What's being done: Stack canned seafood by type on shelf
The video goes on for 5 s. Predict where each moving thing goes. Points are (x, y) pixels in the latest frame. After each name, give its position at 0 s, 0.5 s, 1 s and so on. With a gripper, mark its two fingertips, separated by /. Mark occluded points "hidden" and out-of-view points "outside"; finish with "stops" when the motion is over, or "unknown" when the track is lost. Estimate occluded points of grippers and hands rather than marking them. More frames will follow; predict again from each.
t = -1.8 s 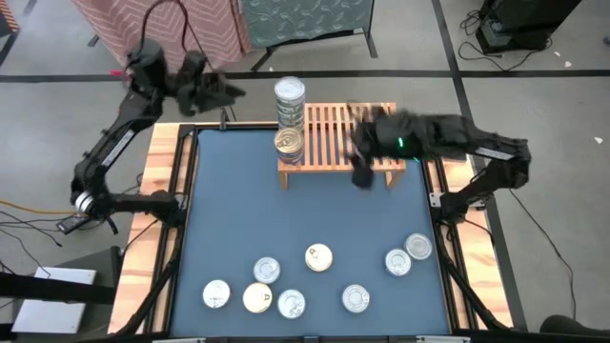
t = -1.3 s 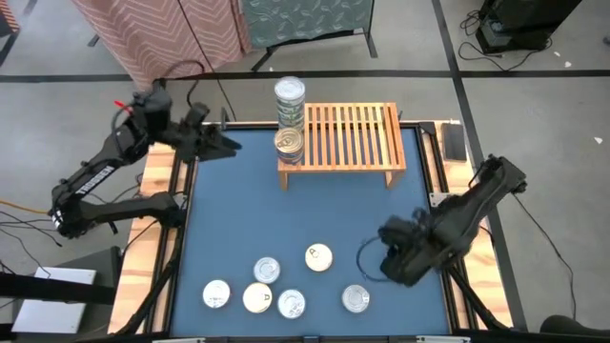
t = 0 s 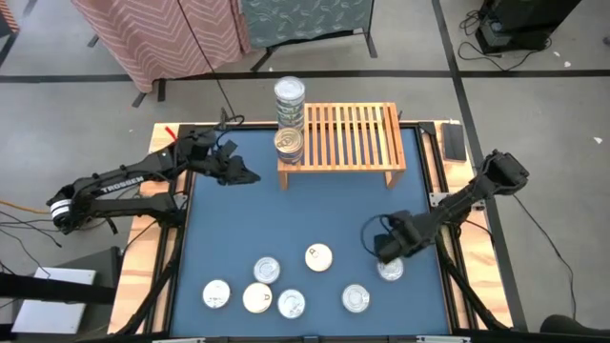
silver can with green label: hidden (334, 214) (333, 215) (315, 222) (304, 228) stops
robot's left gripper: (255, 181)/(261, 179) (254, 185)/(260, 184) (252, 200)/(259, 202) (254, 206)/(261, 210) (267, 202)/(272, 208) (272, 212)/(276, 213) (275, 206)/(278, 207) (274, 206)/(278, 206) (274, 202)/(278, 204) (278, 216)/(285, 216) (285, 222)/(292, 219)
robot's right gripper: (398, 244)/(409, 242) (329, 218)/(336, 214) (340, 210)/(347, 206) (313, 222)/(318, 217) (289, 218)/(293, 211) (309, 232)/(312, 228) (314, 227)/(315, 226) (311, 224)/(311, 224) (309, 222)/(309, 222) (313, 223)/(313, 223) (317, 222)/(317, 222)

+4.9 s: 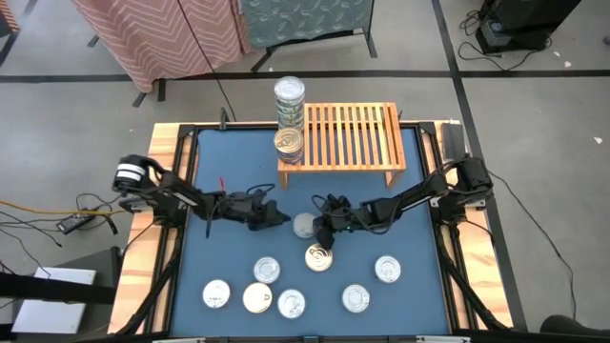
silver can with green label: (305, 226) (304, 227) (306, 226) (306, 222) (304, 212) (302, 203) (301, 200) (302, 204) (304, 210) stops
robot's left gripper: (283, 223)/(291, 219) (293, 224)/(300, 220) (291, 231)/(299, 228) (294, 231)/(303, 229) (300, 223)/(309, 219) (302, 216)/(309, 213) (285, 212)/(292, 208) (288, 209)/(294, 204) (283, 214)/(291, 209) stops
robot's right gripper: (316, 222)/(316, 222) (314, 222)/(314, 221) (316, 222)/(316, 222) (317, 221)/(317, 221) (319, 223)/(319, 222) (316, 221)/(316, 221) (312, 196)/(312, 196) (303, 201)/(303, 201) (306, 217)/(306, 217) (311, 210)/(311, 210) (320, 211)/(320, 211)

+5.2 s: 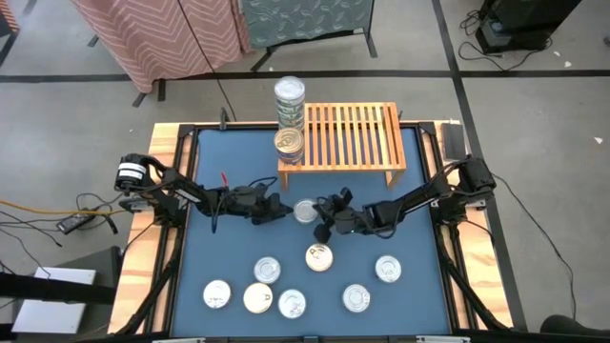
silver can with green label: (305, 212) (305, 212) (305, 213) (305, 214) (306, 214) (307, 214) (308, 214) (310, 213) (299, 178) (280, 109) (281, 81)
robot's left gripper: (286, 214)/(294, 210) (286, 214)/(294, 210) (286, 217)/(294, 213) (287, 216)/(296, 212) (290, 217)/(300, 214) (297, 218)/(307, 215) (301, 218)/(307, 216) (303, 222)/(308, 221) (299, 193)/(298, 190) (268, 98)/(266, 93) (270, 80)/(272, 75)
robot's right gripper: (313, 206)/(313, 206) (313, 210)/(313, 210) (314, 218)/(314, 218) (316, 219)/(316, 219) (317, 219)/(317, 219) (318, 219)/(318, 219) (318, 218)/(318, 218) (318, 222)/(318, 222) (332, 196)/(332, 196) (332, 166)/(332, 166) (334, 127)/(334, 127)

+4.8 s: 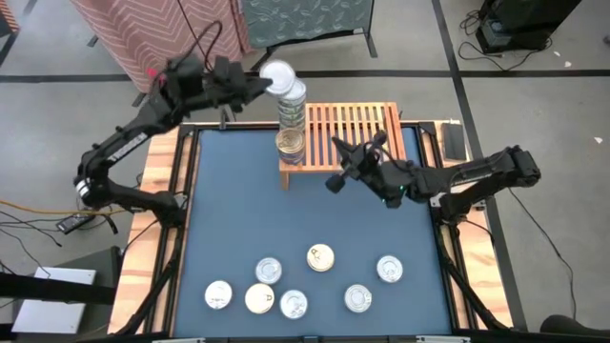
robot's right gripper: (331, 140)/(331, 140) (331, 116)/(331, 116) (327, 106)/(327, 106) (323, 105)/(323, 105) (320, 108)/(320, 108) (320, 108)/(321, 107) (317, 103)/(319, 101) (307, 105)/(313, 94) (281, 97)/(289, 80) stops

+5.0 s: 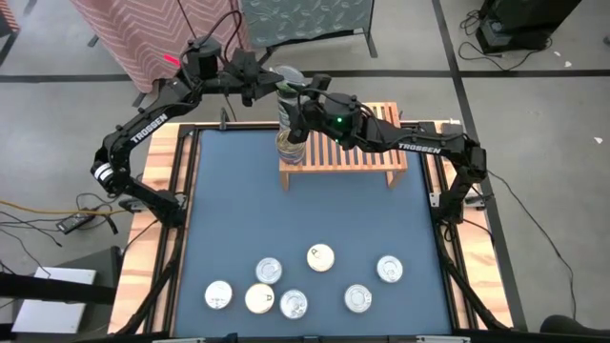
robot's left gripper: (281, 86)/(283, 78) (281, 86)/(283, 78) (281, 86)/(283, 79) (282, 89)/(284, 82) (275, 96)/(276, 88) (271, 88)/(272, 80) (271, 88)/(272, 80) (271, 87)/(272, 80) (270, 83)/(272, 76) (259, 96)/(260, 96) (221, 165)/(221, 172)
robot's right gripper: (281, 101)/(288, 84) (285, 93)/(293, 76) (287, 94)/(293, 77) (289, 91)/(293, 80) (288, 92)/(293, 81) (286, 95)/(291, 82) (285, 96)/(293, 78) (284, 104)/(291, 84) (287, 99)/(295, 80) (305, 125)/(311, 104) (320, 214)/(319, 198)

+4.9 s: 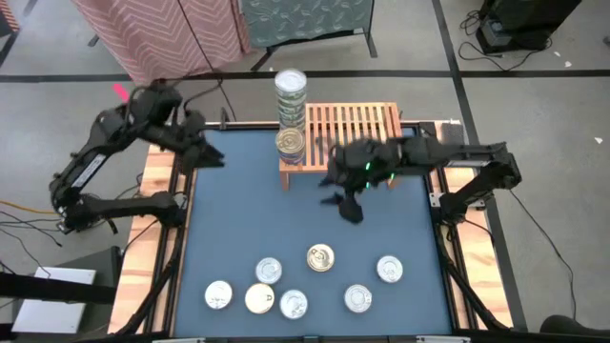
gold-lidded can with red label: (319, 257) (319, 257) (319, 257) (319, 257) (319, 257) (319, 244) (319, 238) (319, 238) (319, 238) (321, 239) (326, 242)
robot's left gripper: (224, 157)/(224, 165) (225, 181)/(223, 183) (261, 204)/(262, 209) (278, 236)/(279, 242) (286, 249)/(288, 255) (288, 240)/(291, 246) (289, 234)/(291, 244) (289, 233)/(293, 242) (292, 226)/(297, 234) (302, 236)/(306, 243) (303, 233)/(308, 237)
robot's right gripper: (321, 204)/(320, 187) (334, 235)/(338, 222) (337, 239)/(343, 227) (335, 247)/(340, 235) (324, 258)/(329, 245) (318, 233)/(325, 222) (321, 247)/(325, 235) (322, 246)/(325, 238) (330, 241)/(332, 237) (328, 243)/(330, 240) (335, 247)/(335, 246)

